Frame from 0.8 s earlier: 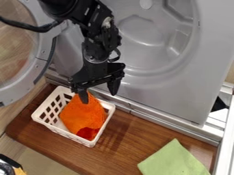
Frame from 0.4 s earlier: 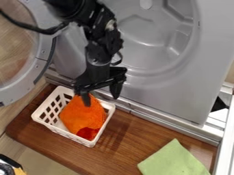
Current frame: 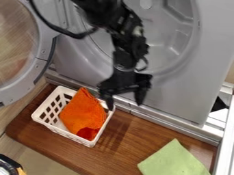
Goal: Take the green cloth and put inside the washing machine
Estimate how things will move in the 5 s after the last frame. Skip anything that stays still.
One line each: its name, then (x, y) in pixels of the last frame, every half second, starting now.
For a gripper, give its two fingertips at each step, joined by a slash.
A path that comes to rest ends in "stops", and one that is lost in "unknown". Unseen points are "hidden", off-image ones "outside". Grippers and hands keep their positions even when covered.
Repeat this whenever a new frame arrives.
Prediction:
green cloth: (174, 165) (174, 165) (174, 166) (175, 169) (165, 152) (152, 130) (140, 108) (134, 82) (146, 60) (142, 60) (139, 61)
black robot gripper: (111, 110)/(139, 105) (134, 137)/(163, 136) (150, 157)/(177, 159) (158, 168)/(176, 171) (152, 151)/(166, 153) (142, 127)/(153, 127) (132, 102)/(141, 101) (128, 76)/(136, 73) (139, 55)/(146, 53) (134, 56)/(145, 52) (128, 56)/(145, 51)

